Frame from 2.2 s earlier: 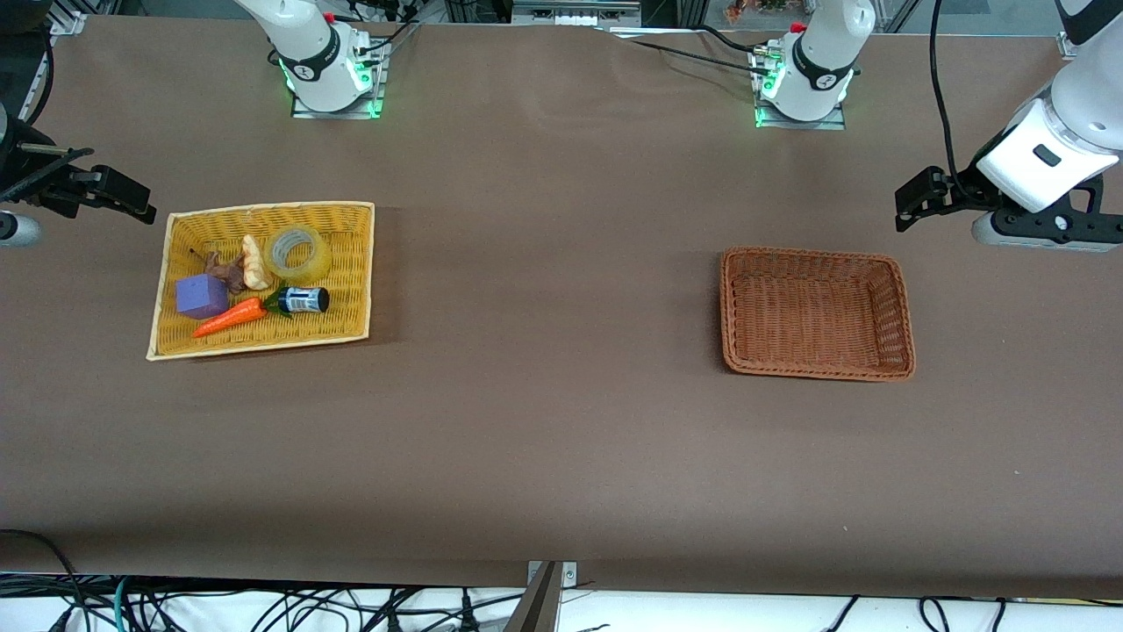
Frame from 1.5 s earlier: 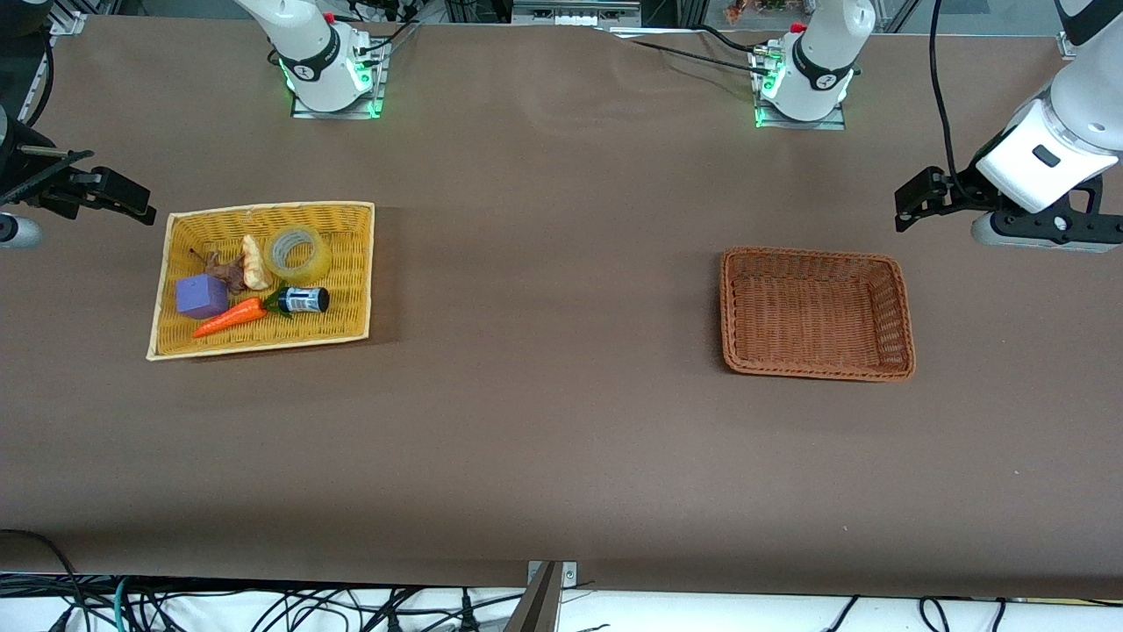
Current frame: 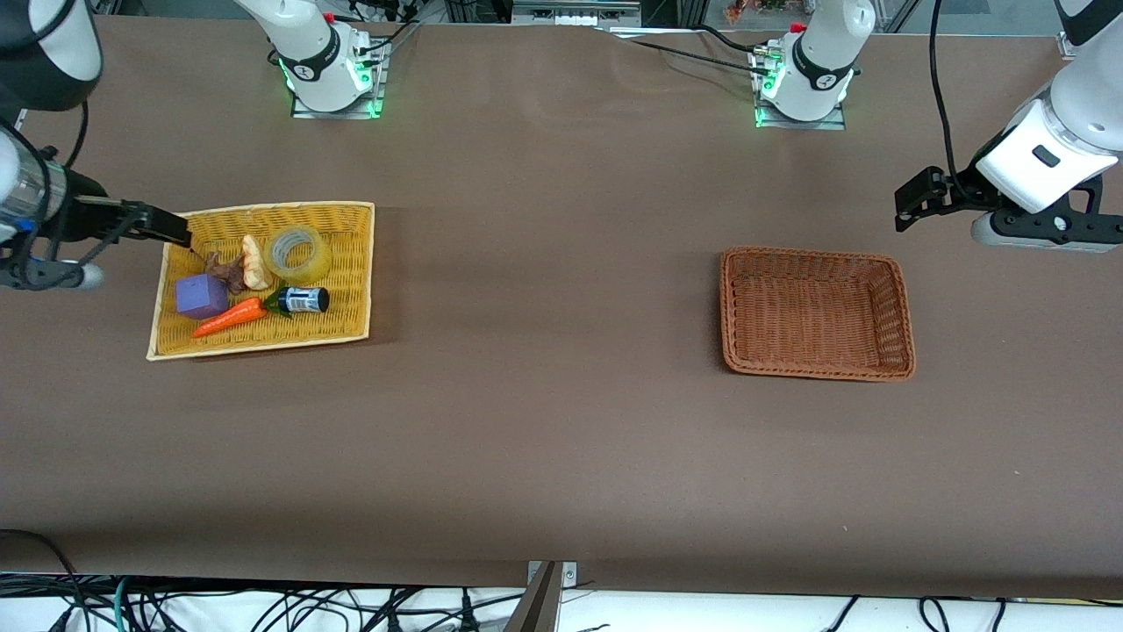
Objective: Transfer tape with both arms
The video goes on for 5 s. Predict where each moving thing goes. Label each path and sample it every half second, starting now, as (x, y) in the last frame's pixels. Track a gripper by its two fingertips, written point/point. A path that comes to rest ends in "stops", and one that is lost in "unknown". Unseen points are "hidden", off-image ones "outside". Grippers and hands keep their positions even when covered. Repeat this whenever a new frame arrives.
yellow tape roll: (298, 255) (298, 255) (298, 255) (298, 255) (298, 255) (298, 255) (299, 258) (320, 252) (427, 256) (525, 270) (553, 276)
robot's right gripper: (121, 237)/(187, 240) (211, 260)/(267, 261) (252, 249)/(301, 252) (281, 255)/(326, 258) (295, 260)/(338, 263) (304, 257)/(342, 259) (320, 261)/(330, 261) (315, 251)/(326, 252) (456, 252)/(467, 254) (545, 273)/(555, 275) (572, 273)/(582, 274)

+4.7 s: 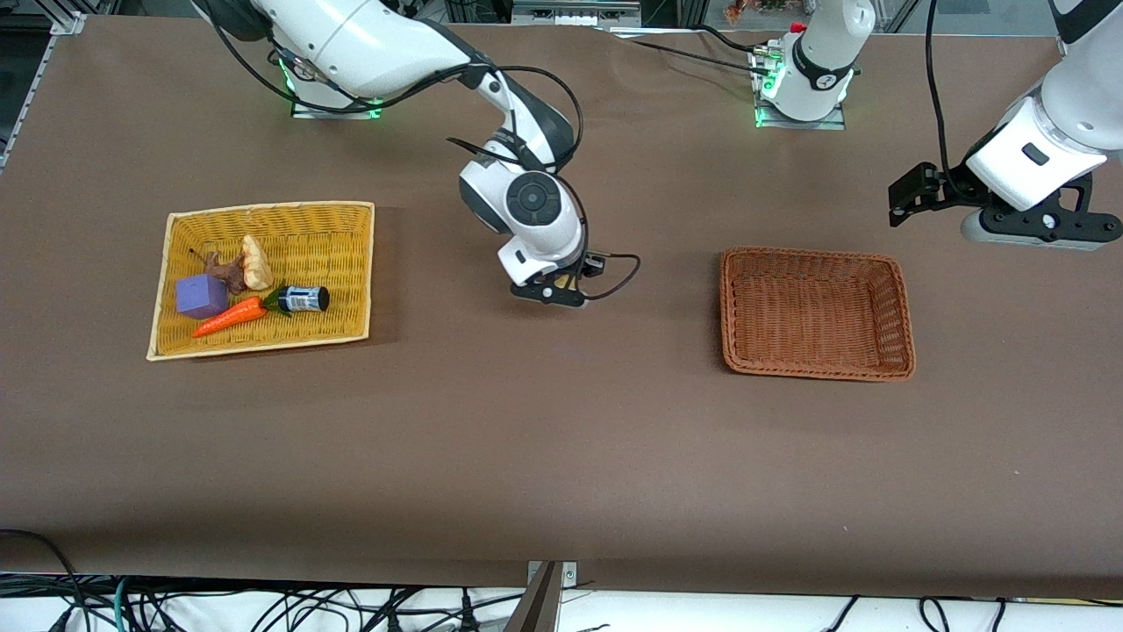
yellow tape roll: (553, 276) (553, 276) (553, 276) (553, 276) (553, 277) (553, 279) (553, 279) (553, 279) (549, 283) (550, 287) (624, 299)
robot's left gripper: (893, 219)/(964, 226) (889, 224)/(959, 230) (848, 230)/(913, 240) (733, 201)/(794, 217) (573, 215)/(628, 227) (548, 258)/(595, 268) (553, 265)/(597, 277) (557, 275)/(593, 288) (566, 285)/(576, 289) (562, 285)/(573, 289) (657, 300)/(669, 301)
robot's right gripper: (568, 272)/(579, 274) (570, 274)/(582, 277) (552, 286)/(596, 291) (402, 334)/(461, 335) (209, 345)/(274, 348) (34, 244)/(102, 256) (54, 212)/(121, 215) (66, 213)/(133, 215) (72, 219)/(139, 222) (85, 224)/(151, 225) (84, 224)/(151, 225)

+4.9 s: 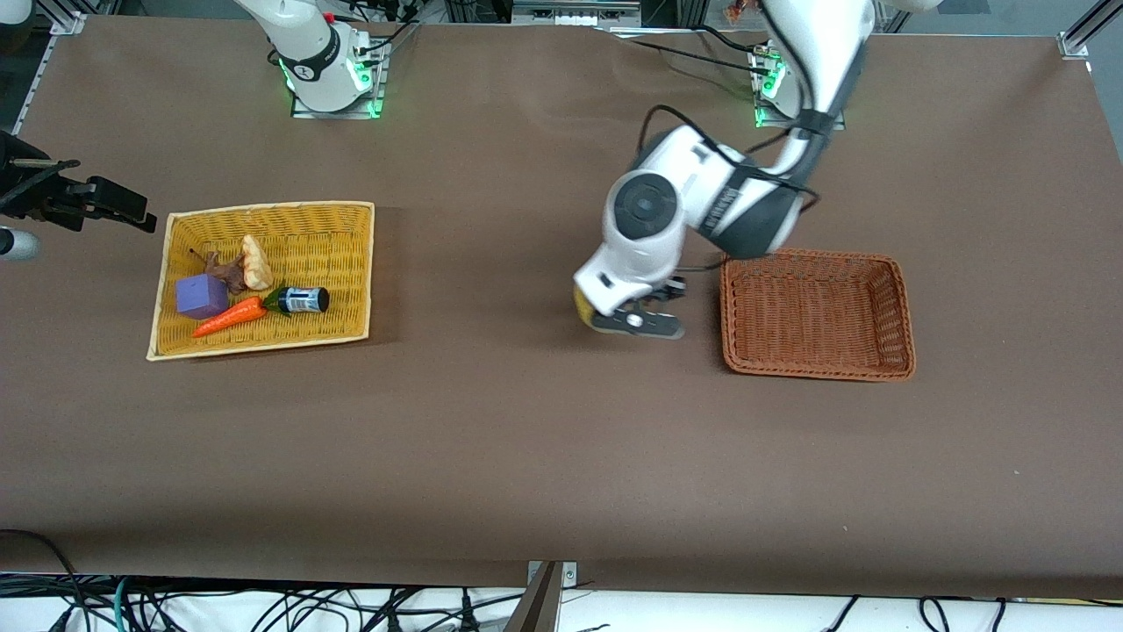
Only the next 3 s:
yellow tape roll: (605, 300) (730, 292) (798, 291) stops
robot's left gripper: (635, 297)/(647, 299) (755, 291)/(768, 290) (821, 292)/(833, 293) (818, 301)/(841, 304) (822, 309)/(880, 319) (865, 284)/(935, 294) (892, 241)/(962, 246)

